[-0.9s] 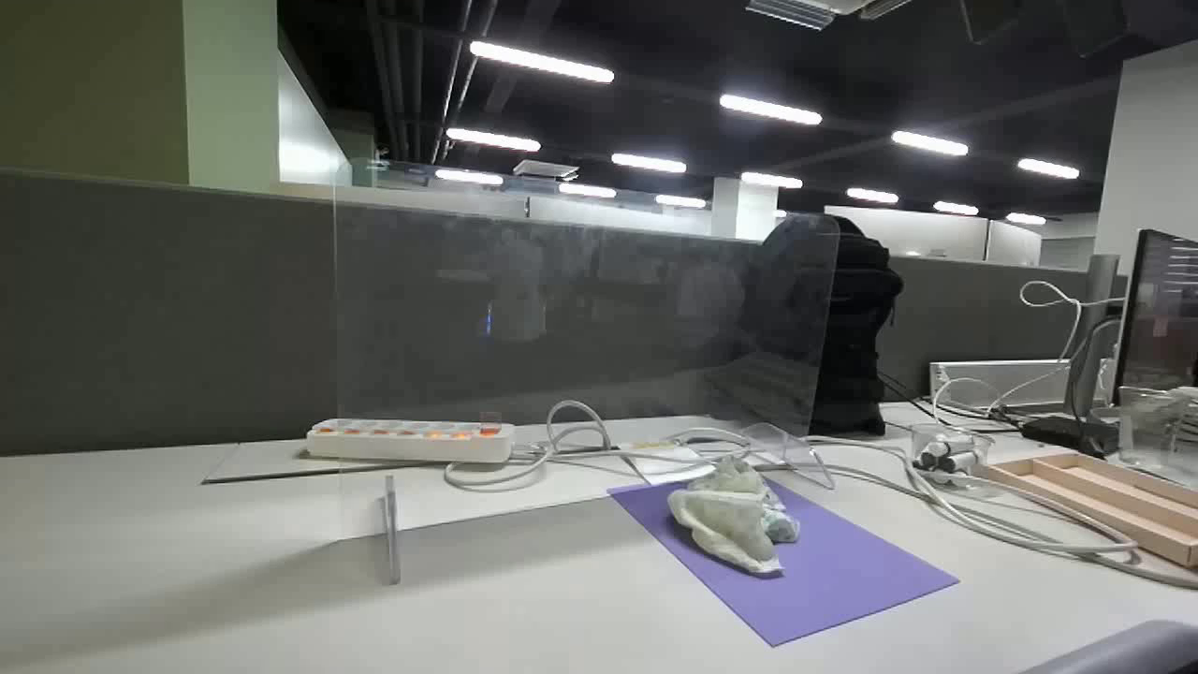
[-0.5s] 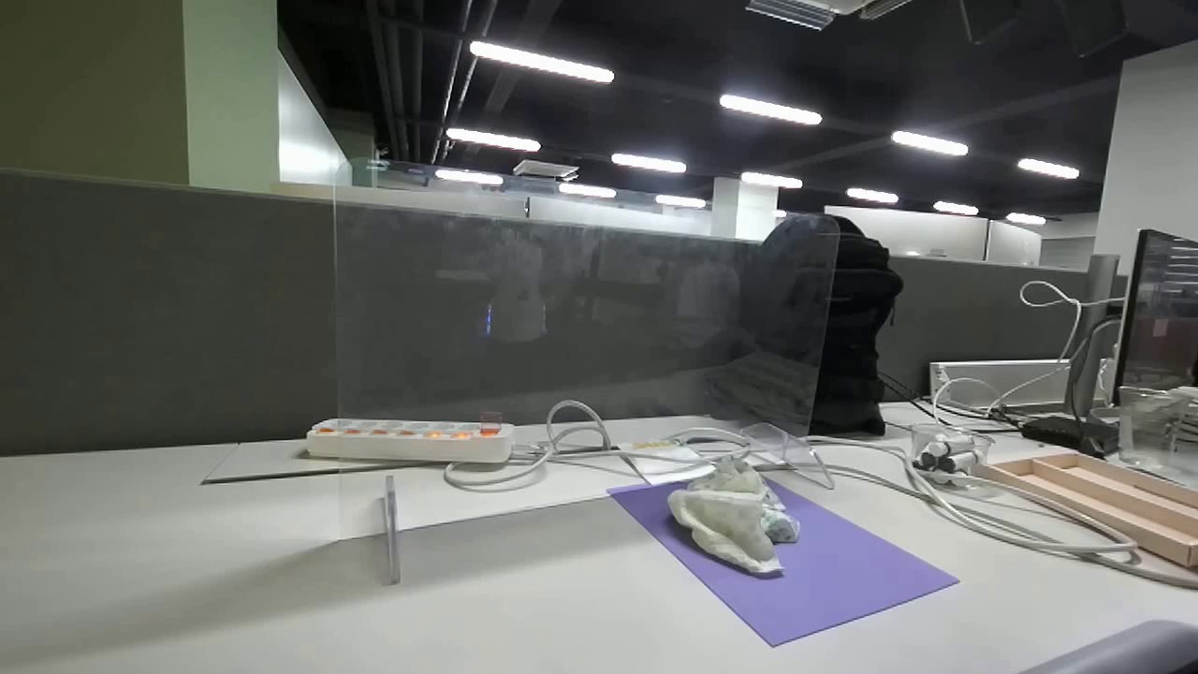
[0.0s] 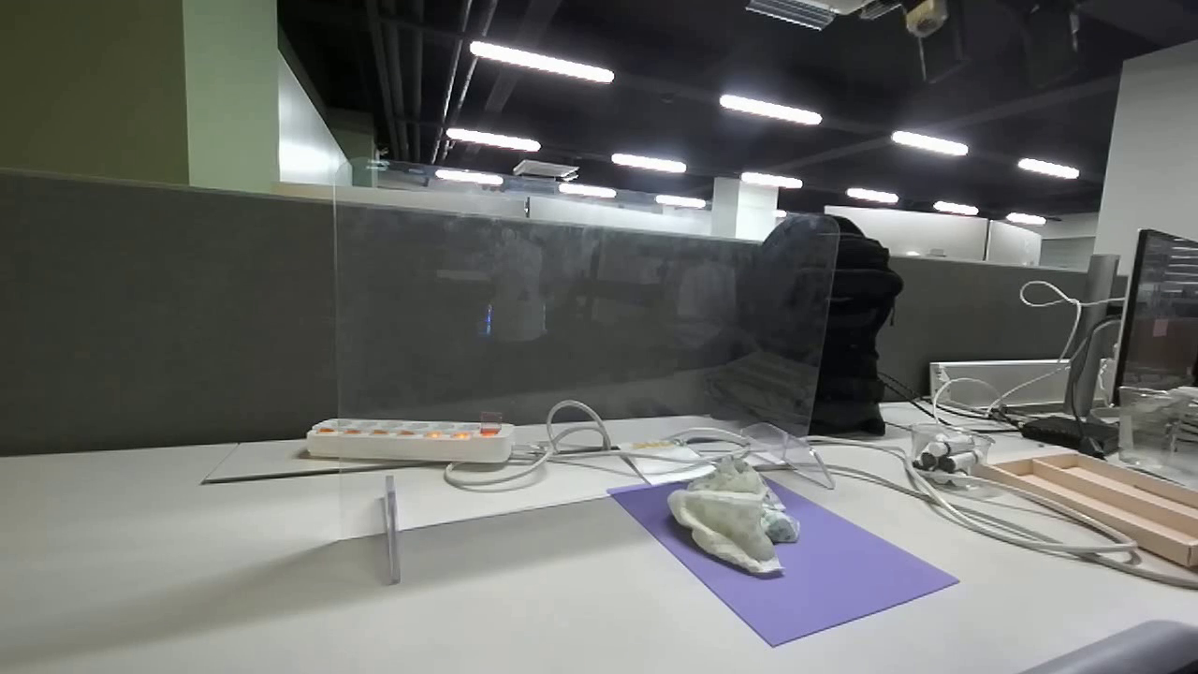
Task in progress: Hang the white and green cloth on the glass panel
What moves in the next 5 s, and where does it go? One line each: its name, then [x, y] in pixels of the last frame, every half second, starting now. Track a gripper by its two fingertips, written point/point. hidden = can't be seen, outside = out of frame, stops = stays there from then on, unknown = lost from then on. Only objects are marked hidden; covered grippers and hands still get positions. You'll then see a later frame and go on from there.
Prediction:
black two-finger gripper: [940, 79]/[1050, 84] [914, 180]/[1023, 185] [888, 282]/[995, 285] [860, 354]/[965, 356] [830, 365]/[928, 366] [800, 375]/[891, 377] [775, 398]/[859, 398] [755, 438]/[837, 435] [738, 465]/[819, 462] [734, 484]/[812, 482] [737, 487]/[797, 485]

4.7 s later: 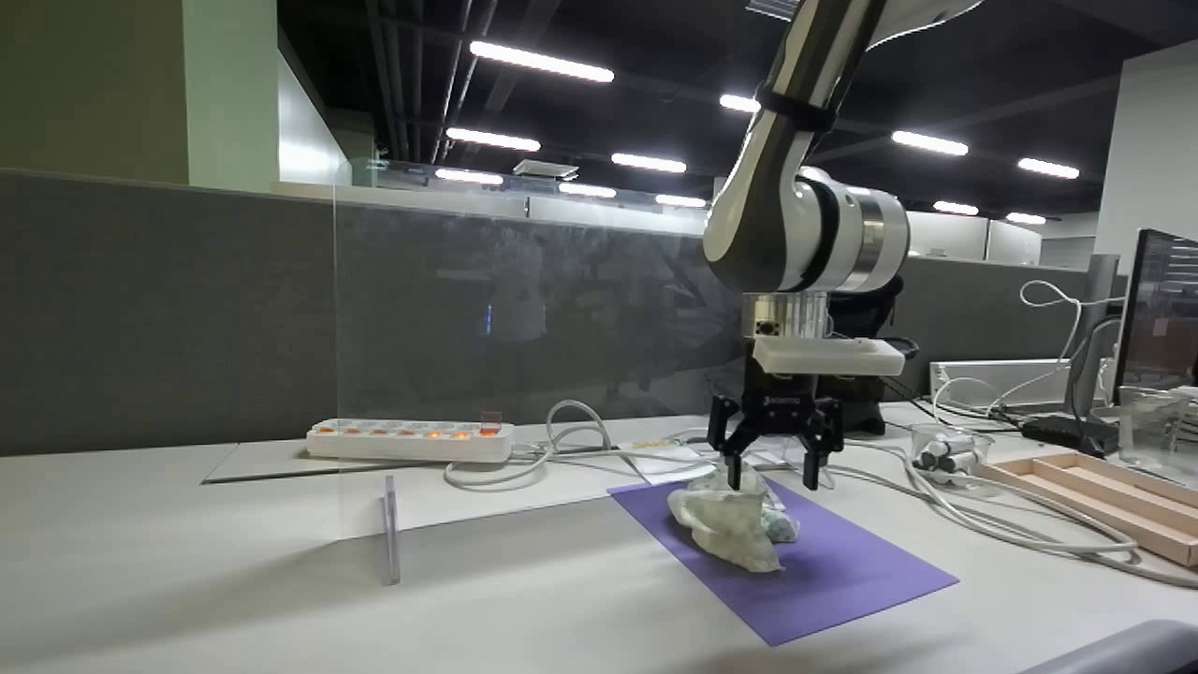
white and green cloth: [732, 517] [732, 517] [732, 517] [732, 504] [716, 443] [679, 379] [655, 349] [632, 318] [621, 285] [628, 249] [638, 238]
black two-finger gripper: [734, 491]/[811, 489] [739, 485]/[791, 484] [744, 479]/[771, 479] [736, 441]/[745, 441] [712, 317]/[722, 317] [693, 210]/[702, 212] [665, 188]/[675, 189] [638, 167]/[647, 167] [624, 144]/[633, 144] [631, 120]/[639, 121] [631, 118]/[650, 122]

